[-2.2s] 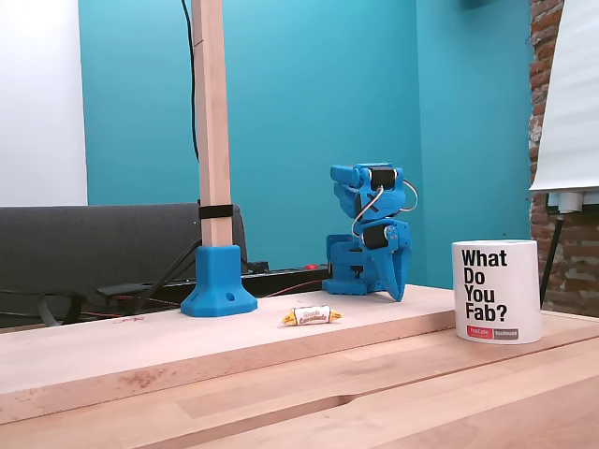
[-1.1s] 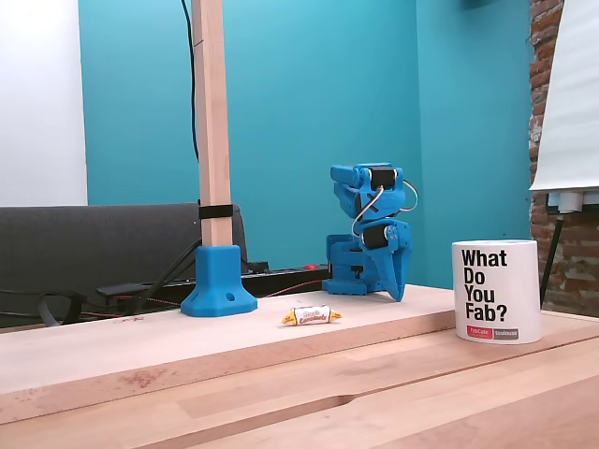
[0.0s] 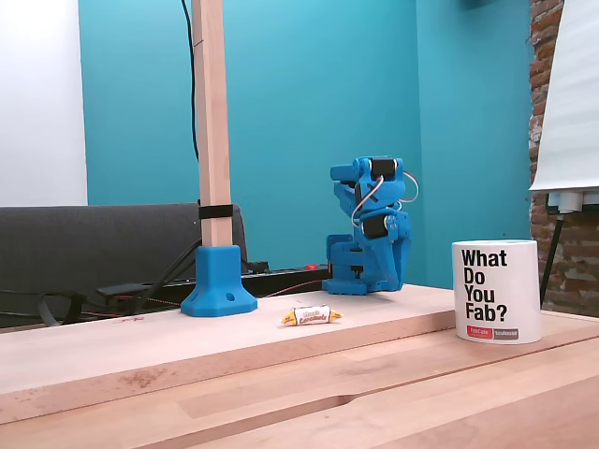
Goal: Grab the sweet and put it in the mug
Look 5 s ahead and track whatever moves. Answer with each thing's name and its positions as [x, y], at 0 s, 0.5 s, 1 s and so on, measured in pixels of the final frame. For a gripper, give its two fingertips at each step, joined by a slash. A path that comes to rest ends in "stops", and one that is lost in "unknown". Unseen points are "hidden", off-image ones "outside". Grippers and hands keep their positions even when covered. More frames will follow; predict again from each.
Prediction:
blue robot gripper: [397, 289]/[401, 289] [388, 264]/[392, 263] [373, 257]/[377, 257] [373, 260]/[376, 260] [362, 252]/[366, 253] [356, 240]/[359, 241] [341, 253]/[345, 254] [313, 248]/[317, 251] [304, 247]/[308, 250] [319, 246]/[323, 250] [323, 253]/[335, 256]

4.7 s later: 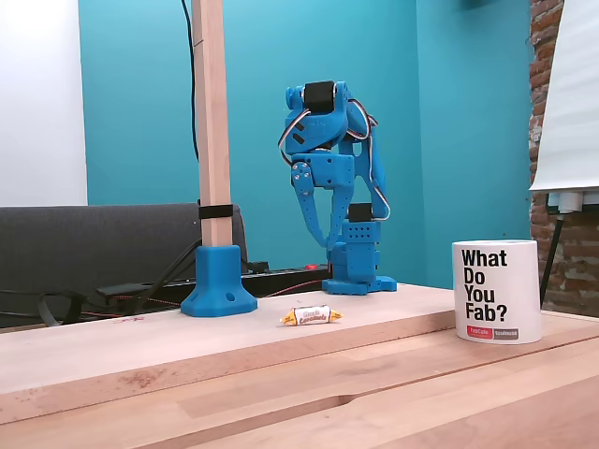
blue robot gripper: [325, 246]/[329, 251] [322, 257]/[338, 259] [307, 264]/[343, 265] [282, 263]/[336, 268] [282, 265]/[335, 268] [279, 265]/[334, 269] [290, 267]/[339, 268] [303, 270]/[338, 267] [319, 285]/[334, 279] [333, 301]/[331, 293] [335, 307]/[333, 298]

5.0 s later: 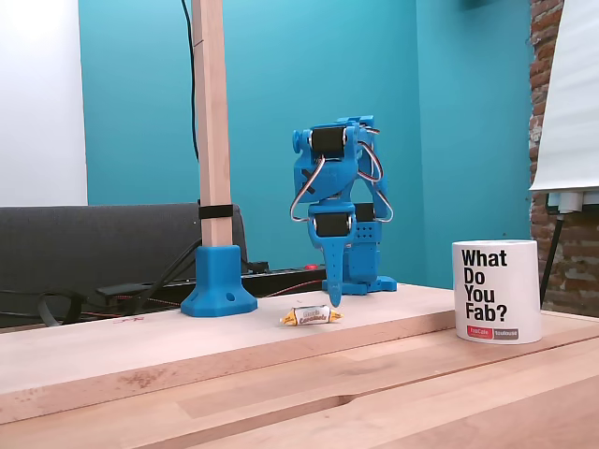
blue robot gripper: [335, 307]/[333, 298] [331, 306]/[330, 299] [327, 305]/[327, 299] [327, 307]/[326, 302] [328, 308]/[327, 304] [324, 303]/[323, 298] [317, 301]/[309, 292] [309, 305]/[300, 297] [311, 314]/[303, 303] [313, 319]/[304, 307] [313, 320]/[304, 307]

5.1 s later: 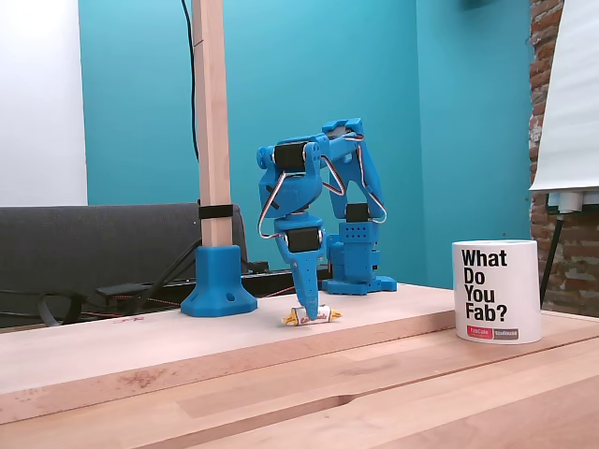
wrapped caramel sweet: [313, 315] [313, 315] [313, 315] [313, 315] [313, 315] [311, 313] [310, 311] [305, 284] [307, 227] [368, 216] [439, 213]
blue robot gripper: [313, 320]/[304, 307] [311, 320]/[303, 308] [311, 321]/[302, 308] [311, 322]/[302, 309] [312, 326]/[303, 311] [310, 323]/[304, 313] [308, 320]/[305, 314] [302, 291]/[301, 287] [303, 230]/[307, 229] [364, 219]/[371, 219] [437, 217]/[436, 216]

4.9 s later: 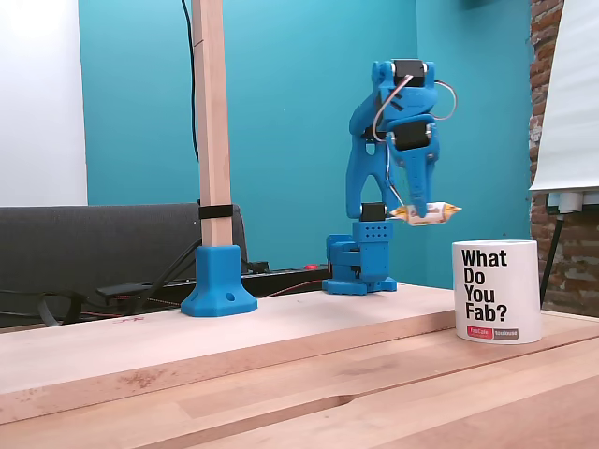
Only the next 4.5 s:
wrapped caramel sweet: [425, 213] [483, 214] [486, 226] hidden hidden hidden hidden hidden hidden hidden
blue robot gripper: [422, 217]/[424, 216] [481, 218]/[474, 218] [486, 229]/[478, 231] [493, 217]/[477, 228] [479, 207]/[473, 211] [451, 215]/[449, 215] [442, 222]/[439, 222] [446, 247]/[443, 248] [446, 274]/[444, 275] [447, 272]/[444, 274]

